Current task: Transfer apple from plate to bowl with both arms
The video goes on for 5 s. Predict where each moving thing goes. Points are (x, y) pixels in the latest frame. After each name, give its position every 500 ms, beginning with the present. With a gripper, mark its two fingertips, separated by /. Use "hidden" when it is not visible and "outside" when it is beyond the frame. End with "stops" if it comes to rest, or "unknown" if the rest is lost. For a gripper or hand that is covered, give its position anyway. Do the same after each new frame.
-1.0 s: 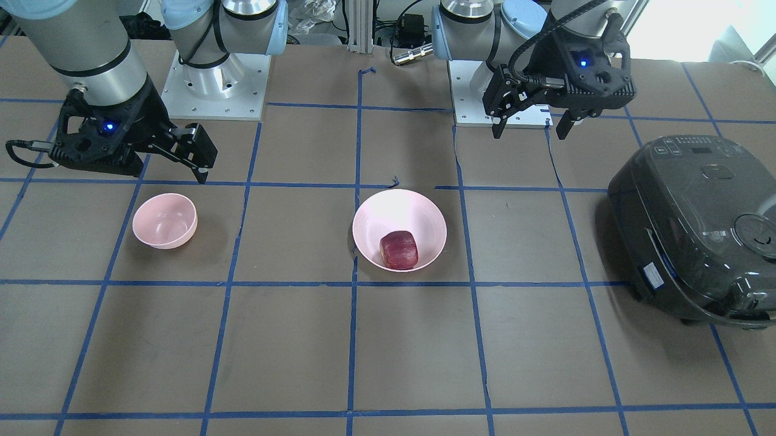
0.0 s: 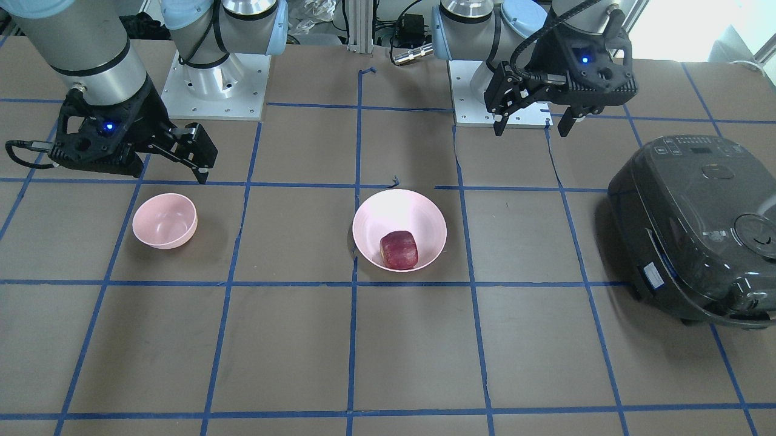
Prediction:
robot's left gripper: (557, 134)/(499, 133) (557, 133)/(499, 133) (556, 133)/(498, 133) (557, 134)/(498, 134) (555, 133)/(497, 134) (549, 136)/(492, 137) (488, 178)/(433, 180) (437, 229)/(390, 238) (421, 242)/(379, 253) (413, 245)/(375, 252) (412, 245)/(381, 249)
robot's right gripper: (202, 179)/(143, 173) (205, 177)/(146, 171) (211, 175)/(152, 170) (217, 176)/(159, 172) (212, 176)/(154, 172) (200, 179)/(141, 177) (140, 194)/(86, 197) (149, 205)/(104, 211) (172, 211)/(131, 218) (168, 214)/(145, 218) (155, 214)/(153, 214)

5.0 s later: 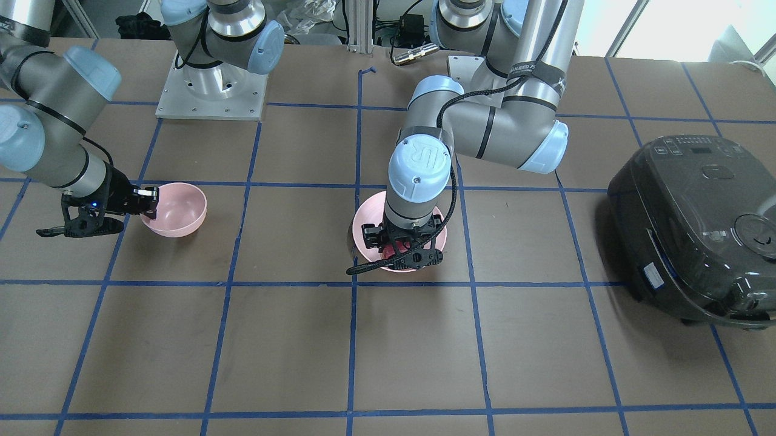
red apple: (399, 247) (386, 238) (374, 232) (365, 231) (352, 229) (332, 227) (320, 227) (307, 228) stops
small pink bowl: (173, 210) (238, 216) (286, 221) (300, 225) (308, 226) stops
robot's left gripper: (412, 245)/(381, 249) (412, 233)/(377, 237) (388, 223)/(351, 222) (382, 221)/(346, 221) (368, 221)/(332, 224) (346, 215)/(311, 222) (320, 215)/(286, 221) (317, 218)/(286, 223) (324, 217)/(280, 221) (359, 219)/(311, 222) (415, 199)/(363, 194)
robot's right gripper: (155, 214)/(153, 214) (208, 219)/(206, 219) (269, 223)/(266, 223) (288, 222)/(284, 223) (283, 229)/(245, 231) (237, 228)/(191, 225) (224, 211)/(176, 206) (213, 205)/(164, 199) (203, 197)/(151, 191) (189, 182)/(132, 175) (215, 162)/(156, 160)

